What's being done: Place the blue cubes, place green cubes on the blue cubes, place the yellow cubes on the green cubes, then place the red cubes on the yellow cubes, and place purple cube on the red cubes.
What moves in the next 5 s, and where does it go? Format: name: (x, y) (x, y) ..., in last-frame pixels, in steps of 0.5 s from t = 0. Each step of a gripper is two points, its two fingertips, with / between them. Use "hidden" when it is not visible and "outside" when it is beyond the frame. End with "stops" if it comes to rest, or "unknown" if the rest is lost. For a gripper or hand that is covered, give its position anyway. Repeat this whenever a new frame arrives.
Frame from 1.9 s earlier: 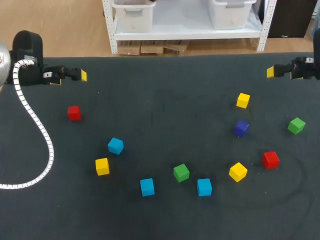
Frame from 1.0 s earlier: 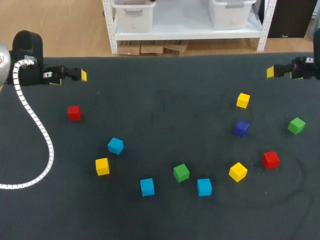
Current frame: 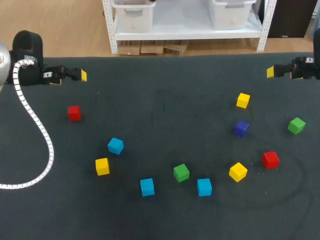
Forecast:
robot's right gripper: (269, 75)/(292, 77) (269, 75)/(292, 77) (268, 75)/(290, 75) (254, 100)/(271, 85) (243, 152)/(249, 123) (232, 172)/(222, 139) (225, 185)/(206, 156) (217, 183)/(209, 153) (215, 197)/(209, 167) (212, 202)/(206, 173) (209, 204)/(202, 176)

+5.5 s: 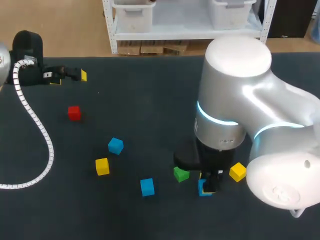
light blue cube: (205, 187) (207, 154) (200, 136) (195, 126) (194, 125) (194, 125) hidden hidden hidden hidden hidden
robot's right gripper: (206, 192)/(204, 181) (209, 157)/(208, 148) (201, 139)/(200, 131) (196, 128)/(196, 121) (194, 127)/(194, 120) (193, 127)/(192, 110) (204, 147)/(192, 125) (198, 186)/(180, 159) (199, 191)/(181, 163) (207, 201)/(193, 171) (180, 217)/(170, 184)

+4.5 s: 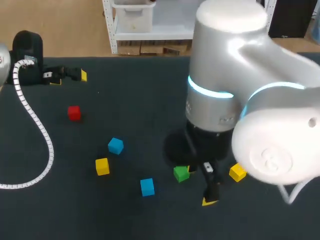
light blue cube: (147, 187) (147, 187) (147, 187) (147, 187) (148, 188) (152, 183) (161, 153) (169, 143) (176, 132) (179, 127) (179, 126)
robot's right gripper: (207, 201)/(193, 171) (180, 217)/(170, 184) (162, 211)/(150, 179) (154, 204)/(147, 174) (153, 202)/(147, 178) (154, 189)/(152, 179) (166, 155)/(165, 146) (178, 138)/(177, 130) (180, 133)/(179, 126) (183, 129)/(183, 123) (180, 127)/(180, 121)

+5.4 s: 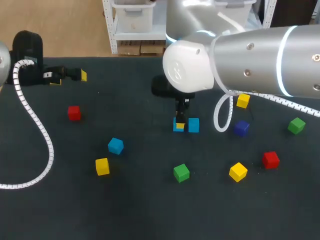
robot's right gripper: (181, 127)/(181, 121) (183, 126)/(183, 120) (182, 127)/(182, 121) (183, 127)/(183, 120) (182, 133)/(182, 115) (180, 126)/(180, 119) (179, 127)/(179, 120) (179, 128)/(179, 122) (180, 127)/(180, 121) (180, 128)/(180, 121) (181, 132)/(180, 113)

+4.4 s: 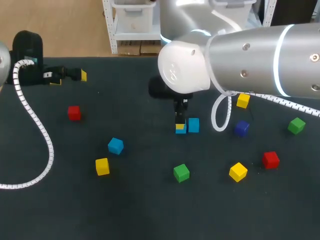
robot's right gripper: (180, 128)/(180, 121) (180, 131)/(180, 115) (181, 134)/(181, 114) (181, 128)/(181, 117) (181, 126)/(181, 119) (179, 130)/(179, 112) (183, 125)/(183, 105) (201, 127)/(200, 105) (202, 130)/(203, 107) (215, 132)/(221, 109) (224, 111)/(235, 88)

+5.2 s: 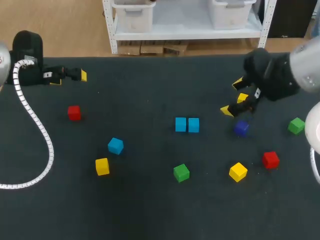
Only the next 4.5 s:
light blue cube: (115, 146) (115, 146) (115, 146) (115, 146) (115, 146) (115, 146) (114, 146) (123, 136) (134, 121) (153, 119)
robot's left gripper: (60, 81)/(84, 78) (60, 81)/(84, 78) (73, 95)/(98, 98) (91, 129)/(116, 134) (104, 139)/(128, 146) (103, 140)/(123, 147) (108, 145)/(118, 149) (119, 134)/(125, 140) (131, 116)/(133, 123) (151, 116)/(151, 123)

